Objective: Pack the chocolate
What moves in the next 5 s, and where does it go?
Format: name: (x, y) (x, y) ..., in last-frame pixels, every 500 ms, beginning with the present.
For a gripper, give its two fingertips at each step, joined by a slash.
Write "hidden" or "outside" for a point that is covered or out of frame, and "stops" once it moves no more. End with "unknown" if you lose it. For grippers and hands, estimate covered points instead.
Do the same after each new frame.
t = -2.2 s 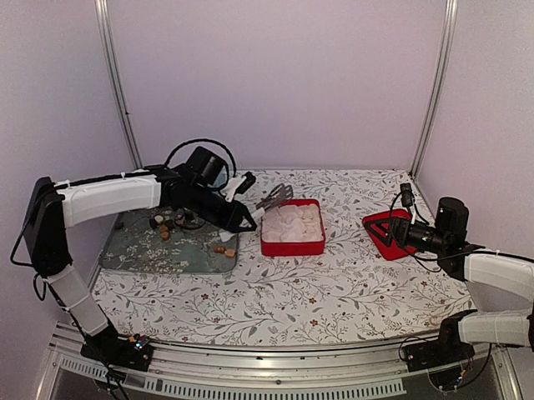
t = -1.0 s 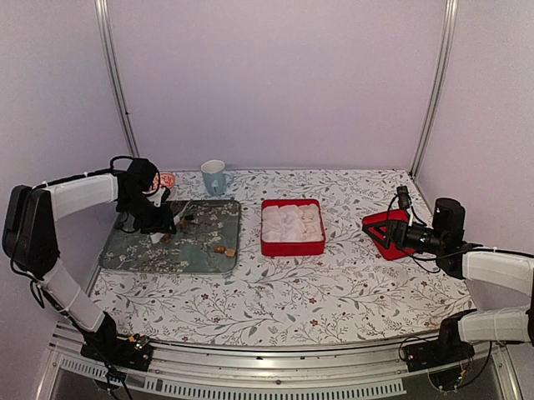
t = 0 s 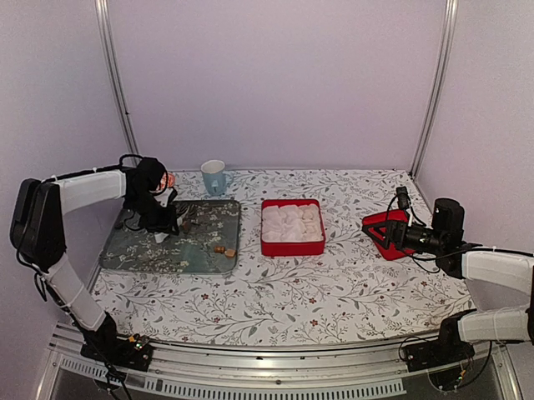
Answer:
metal tongs with white handle: (177, 222) (210, 221) (244, 220) (269, 219) (257, 210) (244, 202) (209, 209) (165, 220) (142, 222) (140, 225) (142, 228)
dark square chocolate: (189, 216) (225, 215) (261, 213) (291, 213) stops
robot's left gripper: (170, 234)/(178, 234) (205, 206)/(213, 207) (254, 221)/(262, 223) (262, 232)/(269, 233) (262, 229)/(272, 231) (254, 223)/(264, 225) (197, 223)/(207, 224) (158, 237)/(168, 236) (132, 236)/(143, 232) (135, 241)/(145, 237) (137, 244)/(146, 240)

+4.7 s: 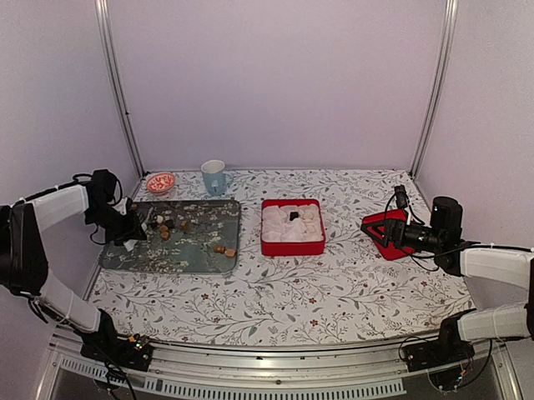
metal tongs with white handle: (142, 227) (143, 228) (143, 228) (137, 221) (192, 187) (261, 223) (272, 226) (273, 226) (268, 224) (199, 215) (163, 219)
dark round chocolate: (153, 223) (153, 223) (150, 222) (146, 209) (213, 168) (288, 209) (297, 219) (297, 225) stops
robot's left gripper: (136, 243)/(146, 238) (138, 244)/(146, 240) (138, 244)/(145, 241) (135, 233)/(142, 230) (183, 202)/(189, 201) (252, 235)/(258, 237) (263, 242)/(270, 243) (262, 243)/(268, 245) (258, 233)/(268, 236) (193, 219)/(203, 218) (152, 237)/(162, 234)

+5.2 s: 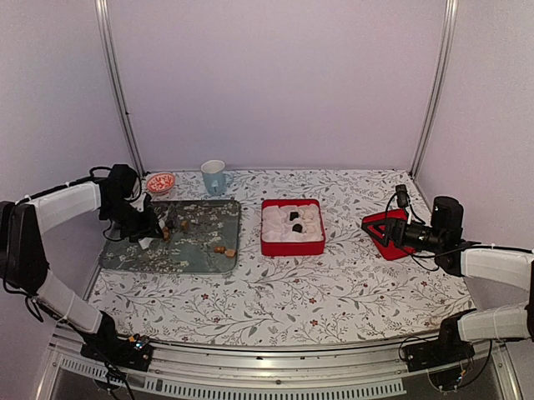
metal tongs with white handle: (160, 227) (162, 228) (163, 229) (162, 230) (161, 227) (180, 208) (229, 211) (259, 227) (265, 231) (270, 236) (255, 226)
dark domed chocolate: (169, 223) (169, 223) (169, 223) (169, 223) (169, 220) (194, 193) (253, 195) (287, 216) (290, 226) (294, 236) (295, 239)
robot's left gripper: (152, 240)/(163, 236) (154, 244)/(164, 242) (155, 244)/(165, 242) (156, 248)/(165, 247) (156, 243)/(164, 242) (166, 223)/(174, 222) (224, 216)/(231, 217) (256, 246)/(264, 248) (260, 249)/(267, 252) (259, 250)/(268, 253) (247, 240)/(256, 243)

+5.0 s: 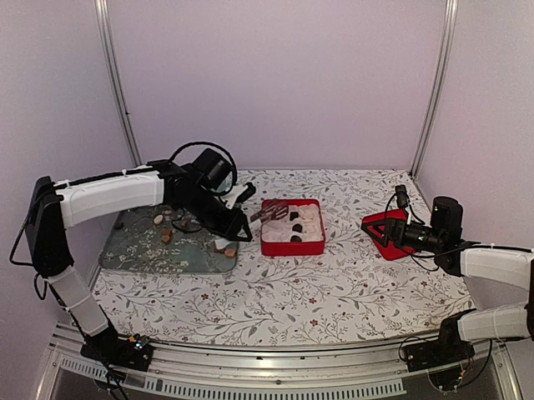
metal tongs with white handle: (253, 224) (191, 219) (174, 224) (173, 229) (194, 223) (220, 214) (246, 205) (252, 210) (256, 213) (252, 211) (213, 217)
brown square chocolate: (184, 225) (184, 225) (184, 225) (184, 225) (207, 216) (236, 204) (265, 191) (270, 199) (273, 207) (273, 213) (273, 213)
robot's left gripper: (241, 236)/(250, 239) (180, 235)/(191, 234) (160, 238)/(172, 237) (166, 244)/(175, 244) (169, 243)/(176, 242) (204, 207)/(211, 207) (239, 218)/(247, 219) (248, 221)/(255, 223) (247, 223)/(255, 226) (242, 220)/(252, 223) (202, 236)/(213, 238)

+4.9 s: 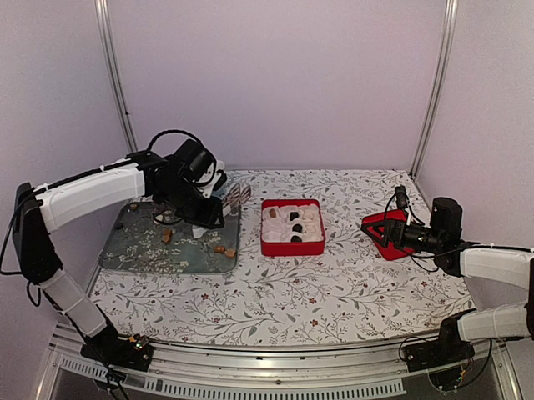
metal tongs with white handle: (224, 210) (182, 224) (155, 233) (157, 239) (160, 235) (168, 220) (213, 217) (244, 217) (249, 221) stops
caramel-coloured chocolate: (168, 233) (168, 233) (168, 233) (168, 233) (170, 227) (177, 207) (230, 205) (266, 207) (270, 212) (274, 217) (273, 225)
robot's left gripper: (212, 223)/(222, 226) (168, 250)/(180, 249) (147, 247)/(159, 245) (150, 254)/(160, 253) (153, 253)/(161, 252) (164, 234)/(173, 233) (213, 218)/(222, 219) (241, 236)/(249, 239) (243, 237)/(252, 240) (242, 236)/(252, 239) (240, 233)/(251, 237)

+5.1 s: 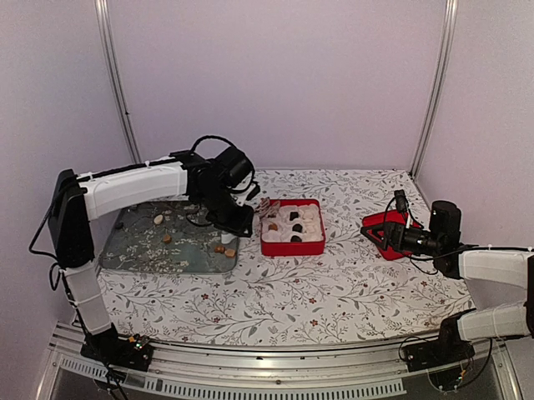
metal tongs with white handle: (251, 220) (198, 214) (162, 227) (150, 237) (152, 243) (154, 244) (155, 239) (183, 222) (226, 219) (248, 228) (250, 231)
round caramel-coloured chocolate: (167, 238) (167, 238) (167, 238) (167, 238) (167, 238) (166, 237) (166, 230) (199, 210) (249, 207) (273, 219) (275, 223)
robot's left gripper: (238, 231)/(248, 235) (184, 229)/(195, 228) (153, 243)/(164, 241) (143, 252)/(153, 249) (147, 260)/(157, 257) (150, 262)/(158, 260) (151, 256)/(159, 254) (175, 235)/(184, 234) (226, 232)/(234, 233) (240, 243)/(248, 244) (238, 252)/(247, 254)

